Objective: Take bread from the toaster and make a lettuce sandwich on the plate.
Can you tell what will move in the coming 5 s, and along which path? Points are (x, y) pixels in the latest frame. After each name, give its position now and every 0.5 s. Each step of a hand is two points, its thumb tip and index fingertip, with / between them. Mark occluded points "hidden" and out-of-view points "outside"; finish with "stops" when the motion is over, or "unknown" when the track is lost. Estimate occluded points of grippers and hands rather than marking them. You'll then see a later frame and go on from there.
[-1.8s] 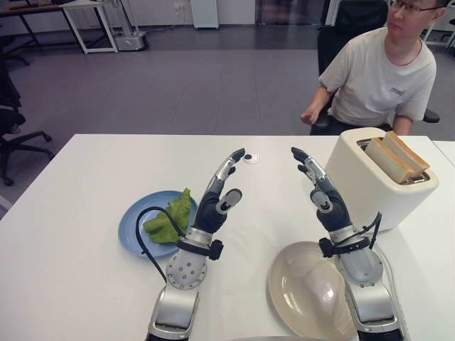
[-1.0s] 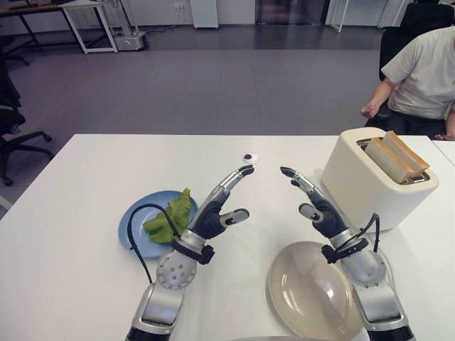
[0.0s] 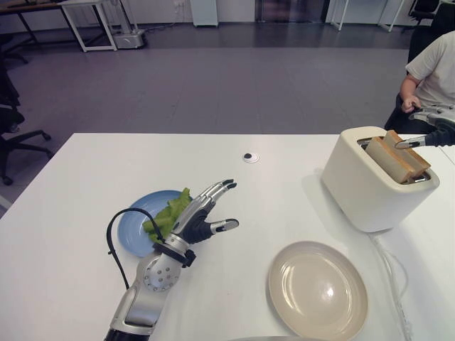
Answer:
white bread slice: (400, 163) (402, 114) (405, 64) (350, 217) (324, 287) (318, 291) stops
green lettuce leaf: (171, 220) (171, 220) (171, 220) (171, 220) (171, 220) (171, 220) (174, 220) (186, 211) (196, 202) (196, 201) (198, 198)
left robot hand: (237, 223)/(236, 184) (235, 221)/(232, 181) (233, 218)/(228, 178) (225, 211)/(220, 173) (220, 208)/(214, 170) (205, 209)/(191, 174) (194, 221)/(175, 195) (201, 205)/(194, 179) (208, 196)/(206, 166) (206, 212)/(191, 185) (199, 209)/(190, 192)
right robot hand: (396, 146)/(409, 117) (413, 100)/(421, 83) (430, 55)/(433, 50) (347, 191)/(342, 181) (311, 254)/(300, 246) (314, 219)/(289, 217) (315, 192)/(281, 194) (312, 193)/(283, 194) (310, 192)/(285, 192) (307, 192)/(284, 192) (304, 195)/(283, 194)
human hand on the left: (419, 107)/(411, 109) (420, 111)/(414, 111) (422, 114)/(417, 112) stops

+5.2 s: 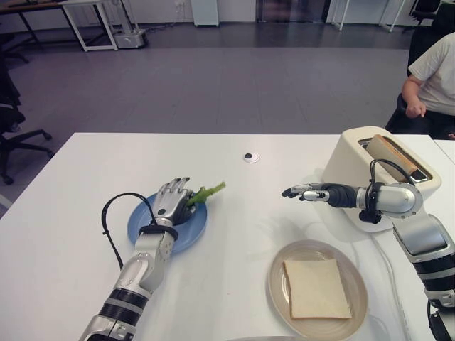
white bread slice: (316, 289) (316, 289) (318, 288) (321, 286) (324, 284) (325, 283) (325, 283) (325, 283) (325, 283) (325, 282) (326, 278)
white bread slice: (388, 165) (389, 163) (389, 162) (389, 162) (389, 161) (389, 162) (390, 163) (385, 171) (356, 201) (332, 229) (333, 254)
green lettuce leaf: (199, 197) (290, 232) (327, 254) (328, 267) (328, 280) (328, 286) (328, 286) (328, 286) (328, 286) (329, 285) (329, 279)
beige plate: (318, 290) (318, 290) (319, 289) (322, 288) (325, 286) (326, 286) (326, 286) (326, 286) (326, 286) (326, 285) (327, 282)
left robot hand: (195, 205)/(193, 193) (273, 237)/(276, 220) (312, 256)/(314, 230) (326, 266)/(323, 230) (339, 275)/(331, 230) (323, 259)/(312, 214) (287, 226)/(275, 187) (258, 198)/(244, 164) (253, 194)/(239, 161) (250, 192)/(236, 158) (255, 194)/(242, 160)
right robot hand: (303, 195)/(282, 195) (312, 172)/(296, 173) (316, 162)/(301, 164) (314, 160)/(300, 162) (313, 159)/(298, 161) (330, 158)/(320, 155) (359, 158)/(357, 147) (376, 163)/(379, 145) (346, 185)/(342, 169) (320, 208)/(311, 194) (314, 231)/(302, 222)
human hand on the left: (423, 116)/(418, 114) (422, 116)/(418, 114) (422, 119)/(414, 117) (423, 125)/(410, 123) (423, 131)/(405, 128) (422, 132)/(403, 131) (421, 132)/(402, 131) (420, 132)/(401, 131) (422, 135)/(401, 133) (424, 138)/(400, 135) outside

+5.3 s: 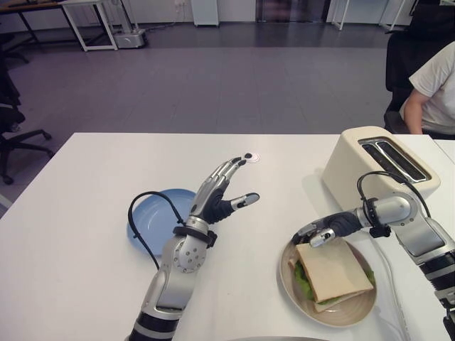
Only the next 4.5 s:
white bread slice: (327, 276) (323, 265) (328, 272) (333, 286) (301, 267) (275, 253) (275, 253) (280, 235) (283, 207) (281, 180)
white bread slice: (333, 269) (329, 259) (335, 267) (337, 281) (304, 260) (278, 242) (278, 242) (282, 224) (285, 196) (283, 170)
green lettuce leaf: (330, 276) (325, 265) (331, 272) (335, 286) (303, 266) (277, 249) (277, 249) (280, 231) (283, 204) (281, 177)
beige plate: (328, 280) (324, 268) (328, 273) (332, 287) (301, 268) (277, 253) (277, 253) (280, 233) (282, 204) (280, 178)
left robot hand: (258, 196)/(245, 161) (326, 321)/(350, 263) (339, 319)/(355, 271) (334, 334)/(354, 290) (310, 304)/(328, 255) (289, 281)/(303, 238) (273, 311)/(284, 302) (266, 297)/(275, 292) (267, 253)/(273, 248) (273, 224)/(276, 217)
right robot hand: (311, 244)/(296, 239) (308, 198)/(289, 185) (307, 194)/(288, 183) (306, 190)/(287, 180) (310, 178)/(289, 168) (315, 193)/(295, 183) (325, 305)/(309, 297) (304, 303)/(291, 296) (281, 257)/(277, 250) (277, 223)/(281, 215)

